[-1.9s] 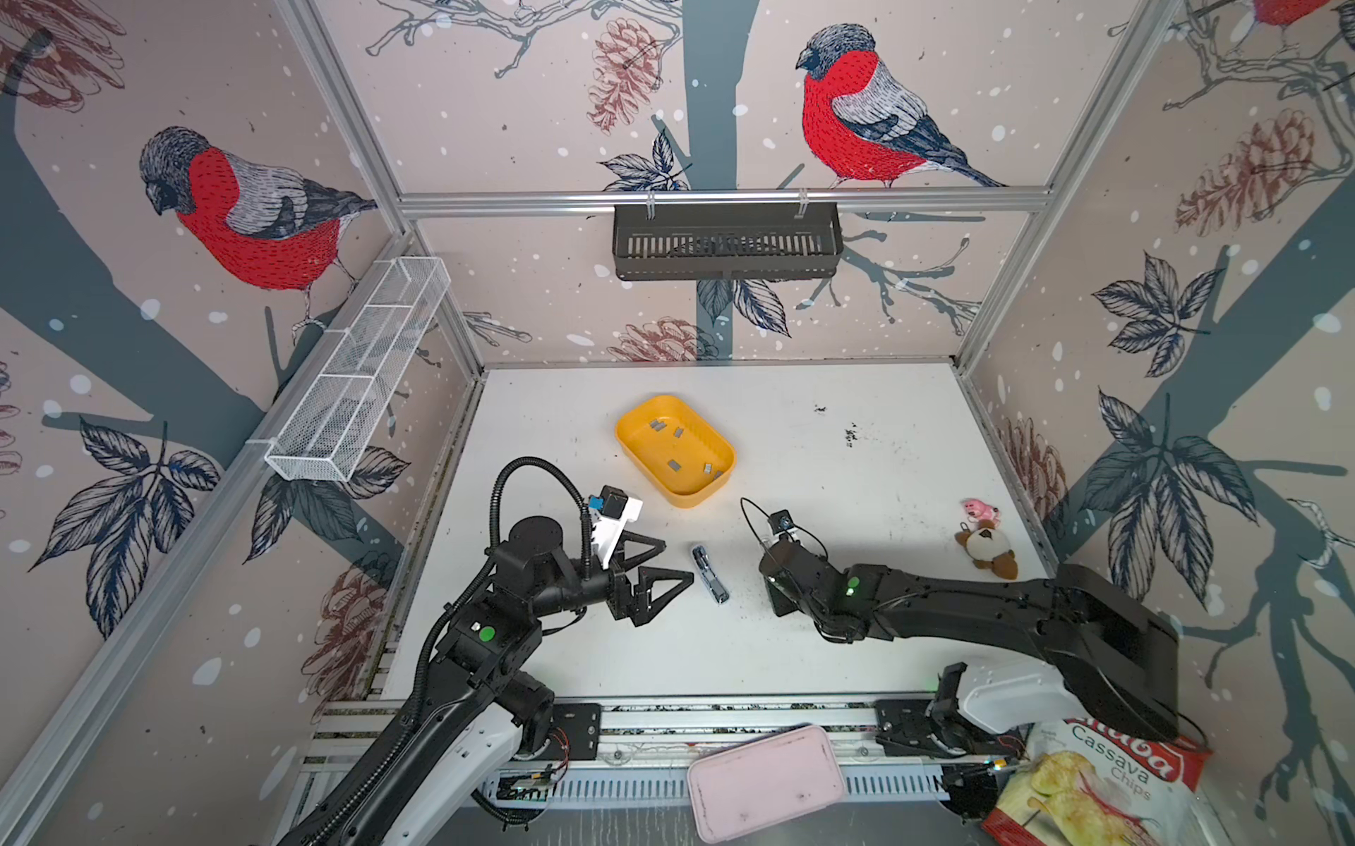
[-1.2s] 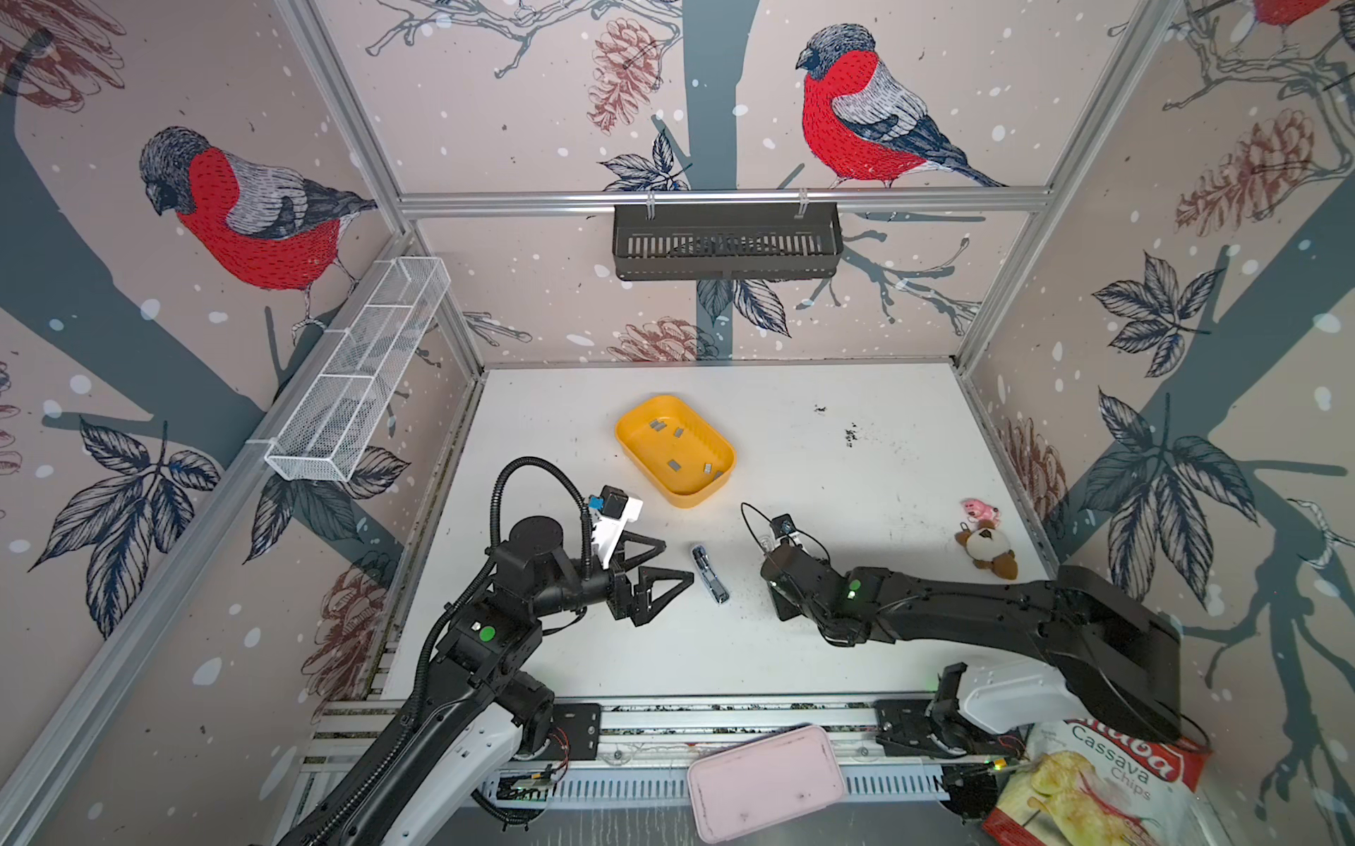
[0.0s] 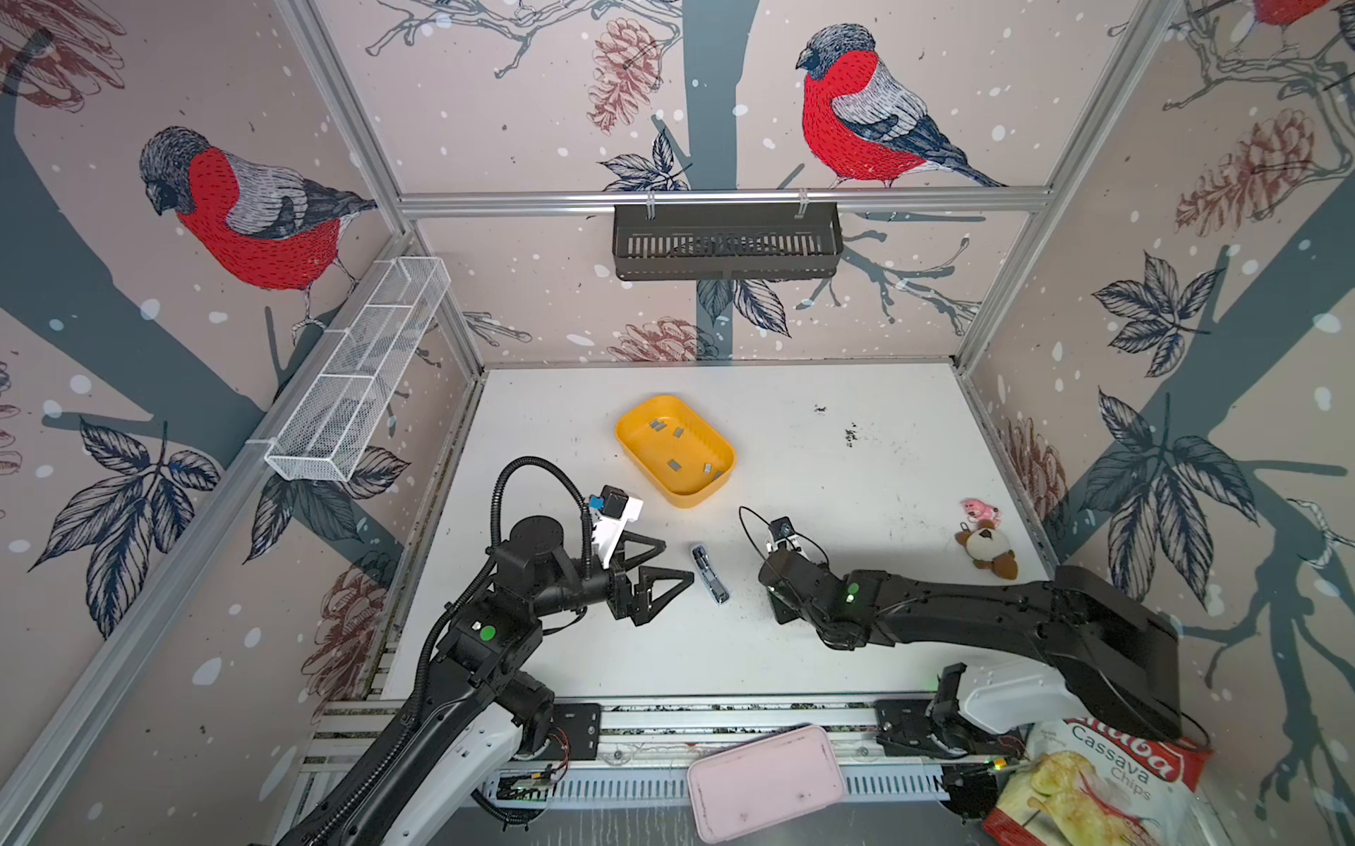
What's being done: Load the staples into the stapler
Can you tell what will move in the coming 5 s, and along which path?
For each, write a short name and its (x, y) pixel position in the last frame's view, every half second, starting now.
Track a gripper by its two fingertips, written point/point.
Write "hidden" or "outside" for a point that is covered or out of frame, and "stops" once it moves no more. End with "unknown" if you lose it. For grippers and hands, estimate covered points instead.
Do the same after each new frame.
robot's left gripper: (666, 545)/(692, 576) (663, 542)/(693, 568) (660, 526)/(694, 549) (667, 520)/(702, 544) (690, 535)/(726, 560) (700, 531)/(737, 555) (707, 528)/(743, 551) (722, 540)/(755, 563) (721, 539)/(753, 561) (717, 545)/(750, 566) (723, 536)/(756, 557)
robot's right gripper: (773, 578)/(784, 574) (781, 550)/(793, 548) (784, 561)/(797, 559) (788, 565)/(804, 564) (806, 563)/(822, 562) (801, 581)/(817, 581) (793, 581)/(808, 581) (783, 586)/(799, 585) (775, 585)/(794, 583) stops

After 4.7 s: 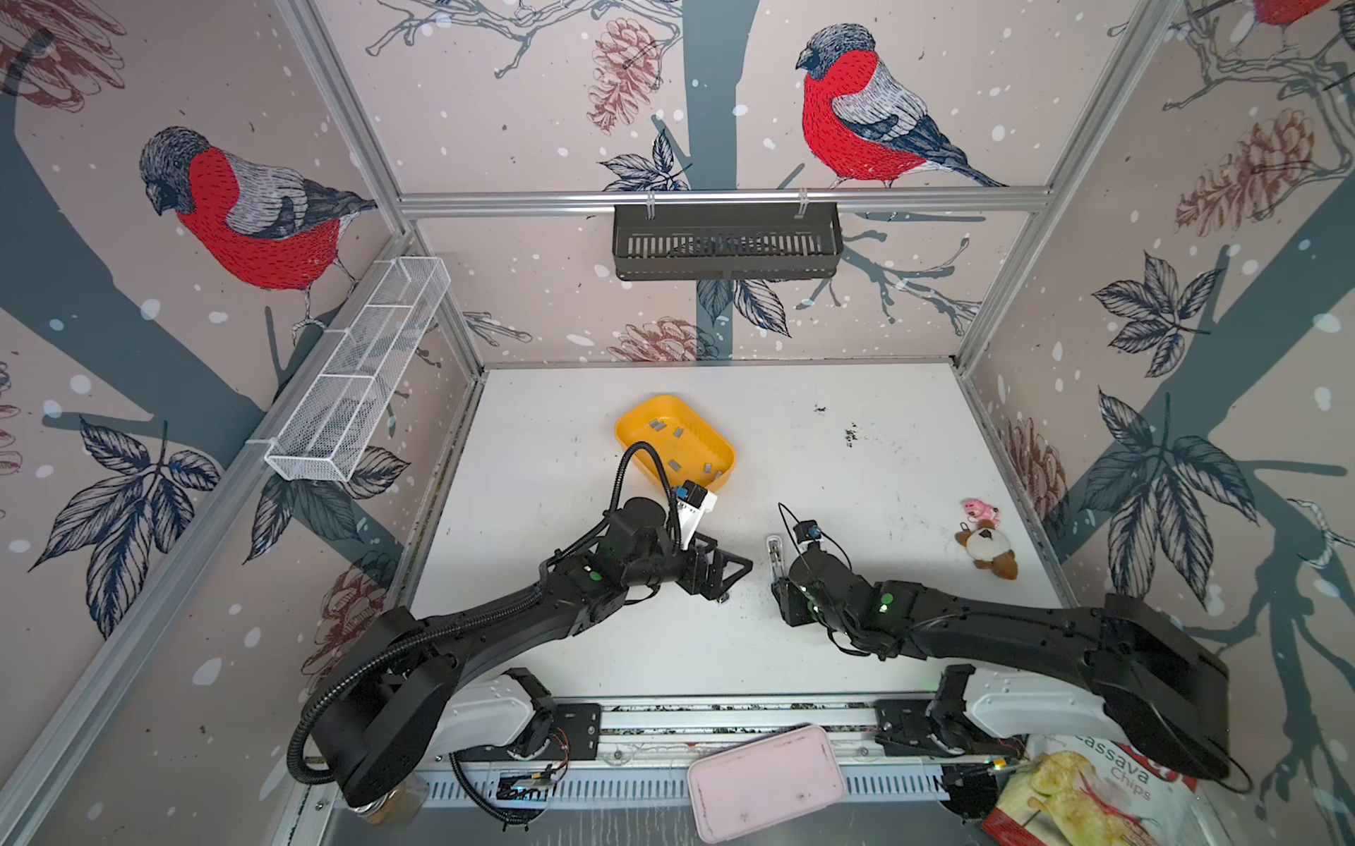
robot's left gripper: (718, 544)/(751, 566) (718, 545)/(751, 566) (714, 548)/(747, 569) (714, 544)/(746, 566) (721, 548)/(755, 569) (726, 552)/(762, 566) (727, 552)/(763, 567) (726, 553)/(763, 568) (724, 555)/(761, 568) (724, 570)/(761, 580) (733, 573)/(772, 579)
robot's right gripper: (771, 585)/(792, 582) (775, 588)/(796, 585) (776, 593)/(797, 590) (780, 589)/(799, 586) (795, 574)/(813, 573) stops

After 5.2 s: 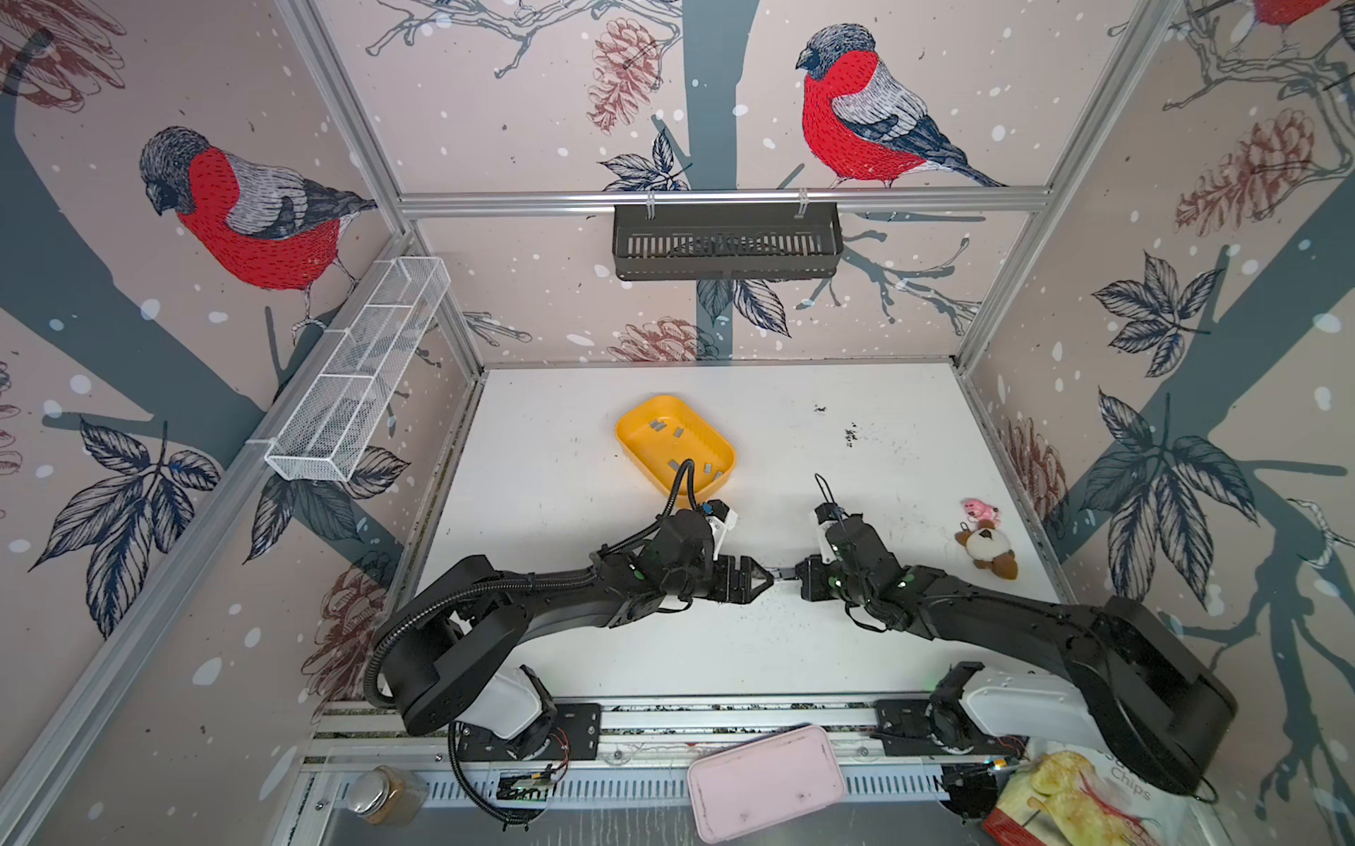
robot's left gripper: (737, 578)/(772, 581) (744, 577)/(770, 577) (768, 573)/(787, 574) (773, 569)/(791, 571) (767, 566)/(791, 588) (765, 559)/(786, 590) (770, 568)/(783, 590) (772, 577)/(779, 589) (770, 565)/(778, 575) (777, 568)/(785, 578) (782, 567)/(790, 577)
robot's right gripper: (796, 567)/(796, 567) (795, 566)/(795, 566) (790, 564)/(790, 564) (792, 567)/(793, 567) (806, 561)/(812, 562) (816, 562)/(823, 562) (823, 563)/(828, 563) (825, 561)/(829, 562) (814, 554)/(827, 559) (792, 543)/(810, 552) (788, 547)/(800, 552)

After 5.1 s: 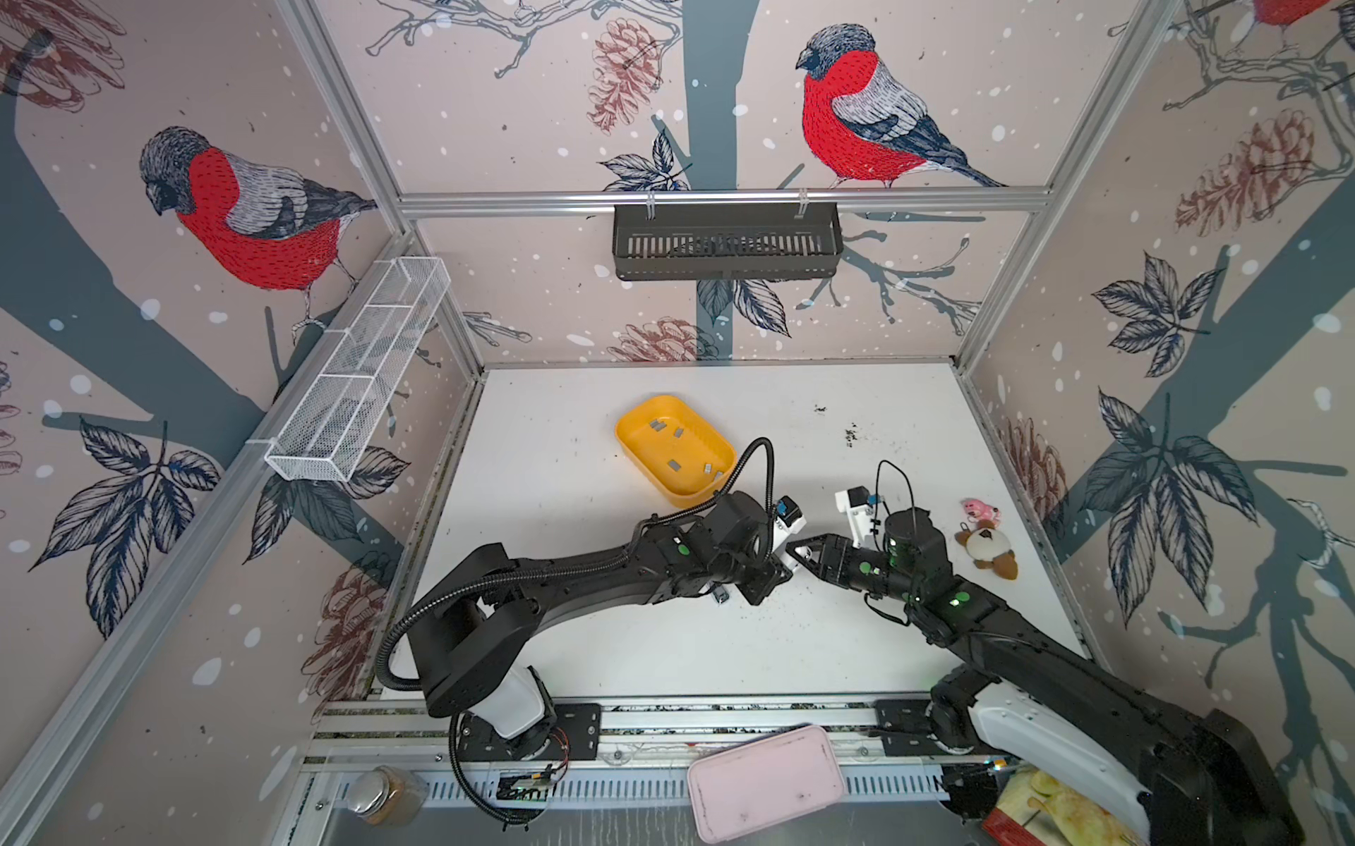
white stapler: (779, 560) (783, 560) (796, 555) (805, 548) hidden hidden hidden (800, 550) (800, 550) (800, 550) hidden
robot's left gripper: (782, 567)/(791, 576) (784, 567)/(792, 577) (793, 554)/(801, 564) (794, 548)/(801, 557) (792, 550)/(800, 561) (785, 538)/(800, 556) (716, 528)/(736, 540) (660, 536)/(682, 538) stops
robot's right gripper: (789, 546)/(798, 550) (789, 544)/(800, 550) (819, 537)/(839, 547) (836, 541)/(861, 554) (837, 541)/(862, 554) (835, 540)/(860, 552) (771, 561)/(799, 557) (712, 583)/(735, 570) (716, 595)/(736, 583) (722, 594)/(740, 584) (734, 573)/(748, 568)

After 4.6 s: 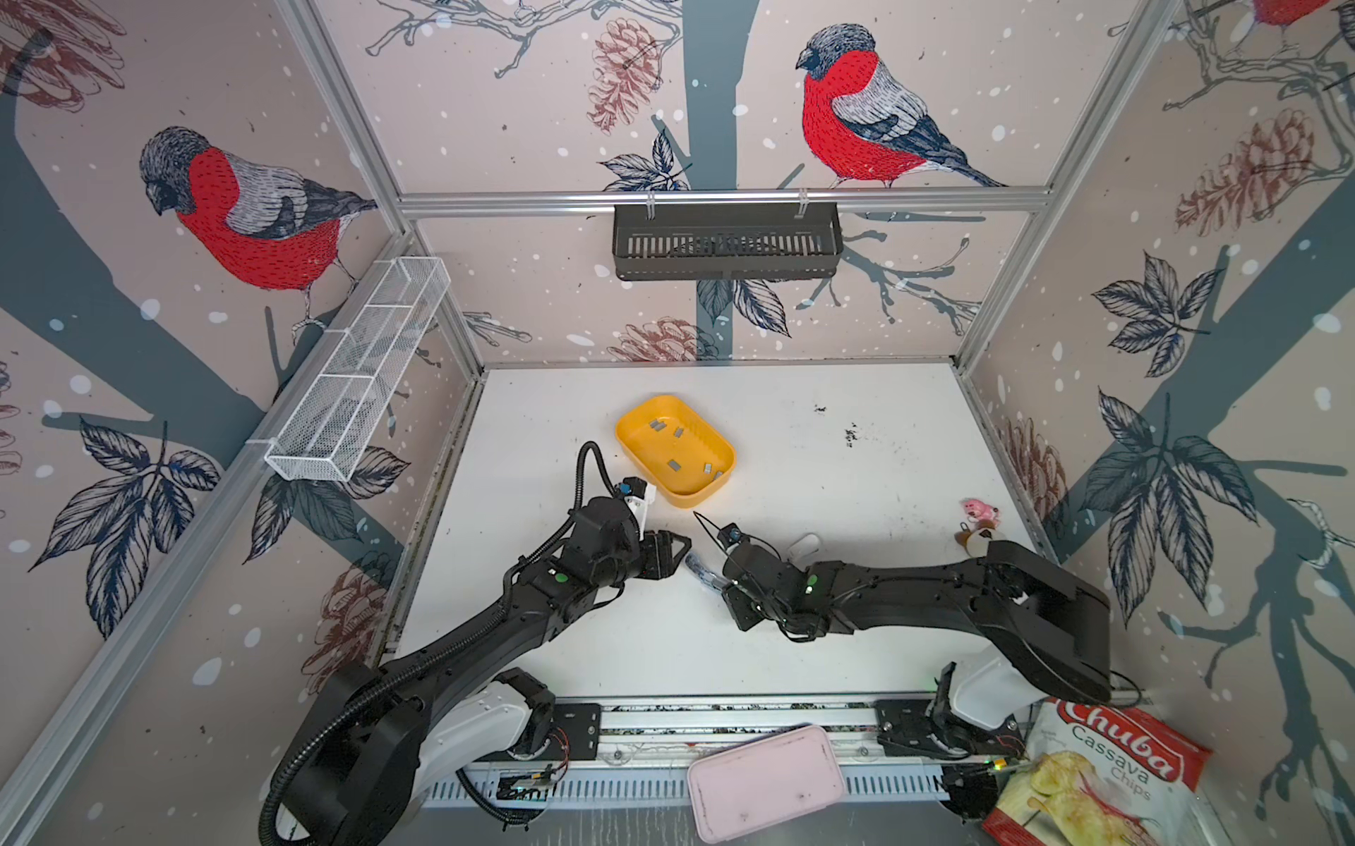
robot's left gripper: (667, 542)/(690, 543) (666, 545)/(688, 546) (670, 558)/(692, 558) (669, 561)/(691, 560) (670, 566)/(691, 566) (674, 579)/(696, 579) (684, 585)/(705, 585) (699, 584)/(715, 583) (707, 579)/(722, 579) (699, 581)/(725, 595) (703, 574)/(727, 591)
robot's right gripper: (723, 593)/(740, 583) (738, 569)/(750, 566) (734, 569)/(740, 569) (730, 569)/(736, 569) (730, 572)/(732, 572) (729, 570)/(729, 570) (727, 571)/(727, 571) (729, 570)/(729, 570) (730, 572)/(730, 572) (752, 559)/(757, 559) (767, 557)/(772, 557)

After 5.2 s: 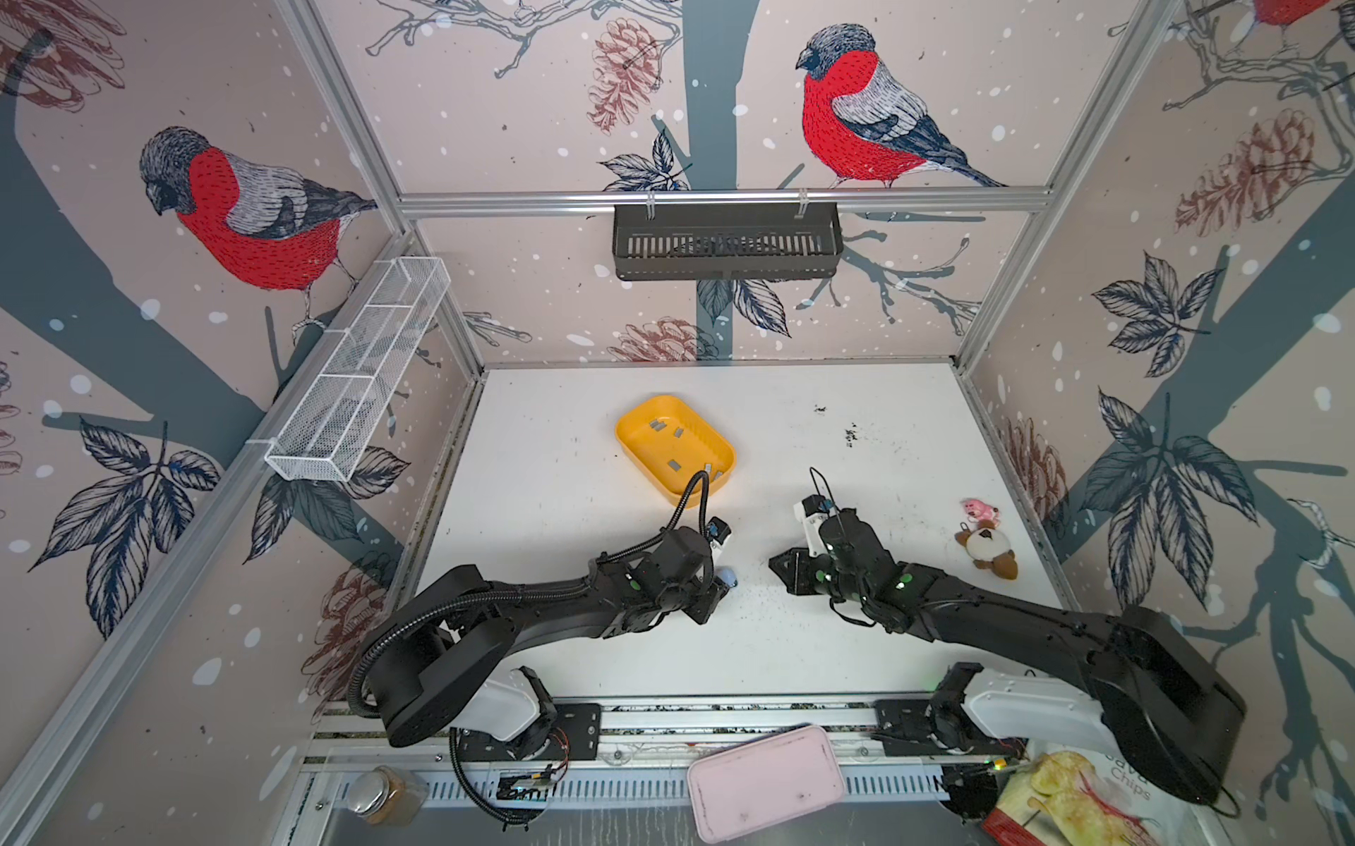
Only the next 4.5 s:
robot's right gripper: (770, 560)/(775, 560) (771, 561)/(775, 561) (767, 561)/(777, 562) (744, 555)/(765, 561) (735, 555)/(748, 559) (737, 552)/(746, 555) (737, 550)/(751, 554) (737, 551)/(761, 556) (760, 546)/(792, 544) (800, 538)/(838, 536)

